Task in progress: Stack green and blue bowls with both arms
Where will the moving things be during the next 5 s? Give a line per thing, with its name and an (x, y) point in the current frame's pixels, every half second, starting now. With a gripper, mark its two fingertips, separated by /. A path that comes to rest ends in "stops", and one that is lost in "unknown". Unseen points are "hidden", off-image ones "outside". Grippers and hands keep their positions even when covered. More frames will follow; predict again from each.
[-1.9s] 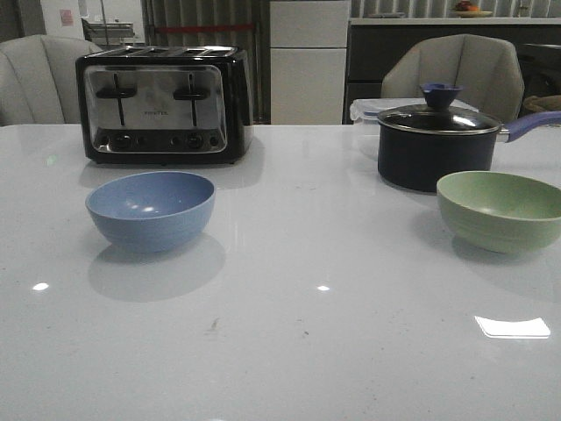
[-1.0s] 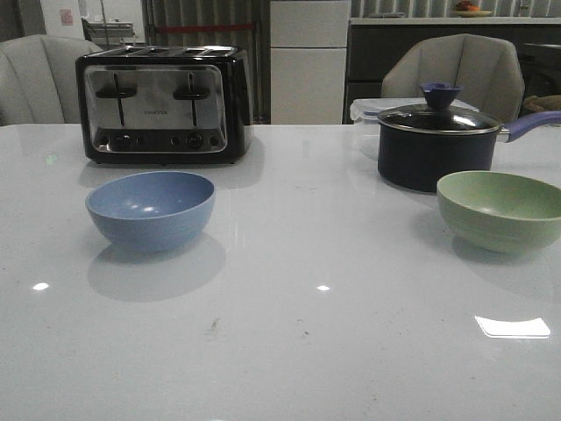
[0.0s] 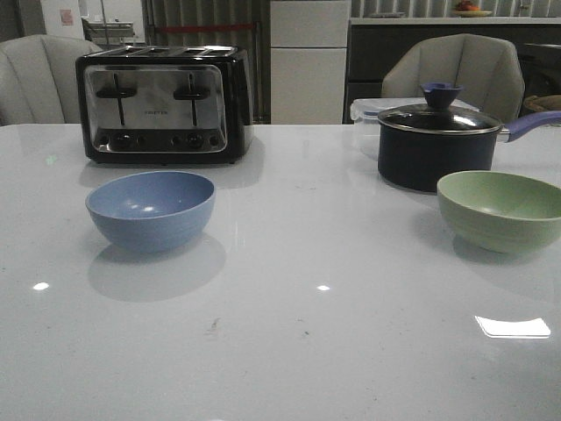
green bowl: (503, 211) (503, 211) (503, 211) (503, 211) (503, 211) (507, 211) (434, 165) (312, 214) (287, 242) (291, 257) (295, 269)
robot's right gripper: outside outside outside outside (559, 207)/outside (559, 219)/outside (500, 156)/(518, 158) (341, 195)/(357, 195) (336, 257)/(355, 254) (339, 164)/(371, 160) (499, 82)/(536, 75)

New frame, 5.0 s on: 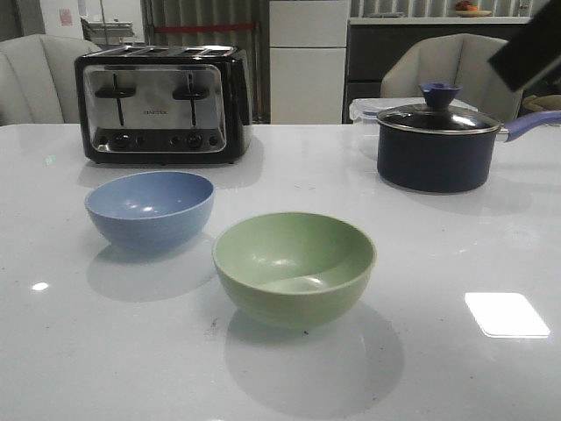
blue bowl: (151, 211) (151, 211) (151, 211) (151, 211) (151, 211) (149, 203) (175, 141) (249, 165) (294, 229) (297, 245) (296, 246)
robot's left gripper: outside outside outside (35, 159)/(93, 167) (94, 204)/(140, 212) (113, 207)/(124, 209) (88, 96)/(99, 97) (214, 131)/(226, 133) (242, 220)/(253, 221) (232, 213)/(267, 219) (130, 42)/(173, 48)
robot's right gripper: (506, 84)/(543, 76) outside stops

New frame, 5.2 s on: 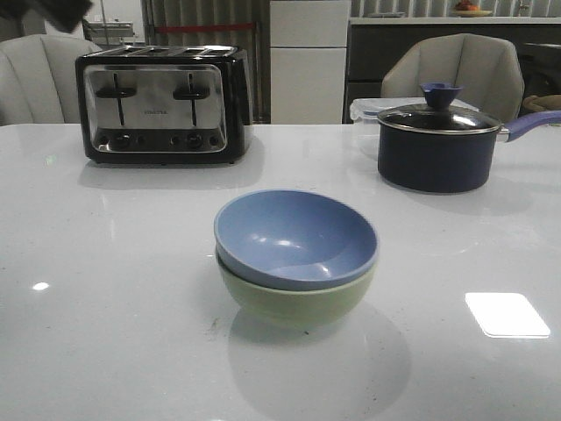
robot's left gripper: (16, 10)/(60, 20) outside outside outside outside outside outside stops

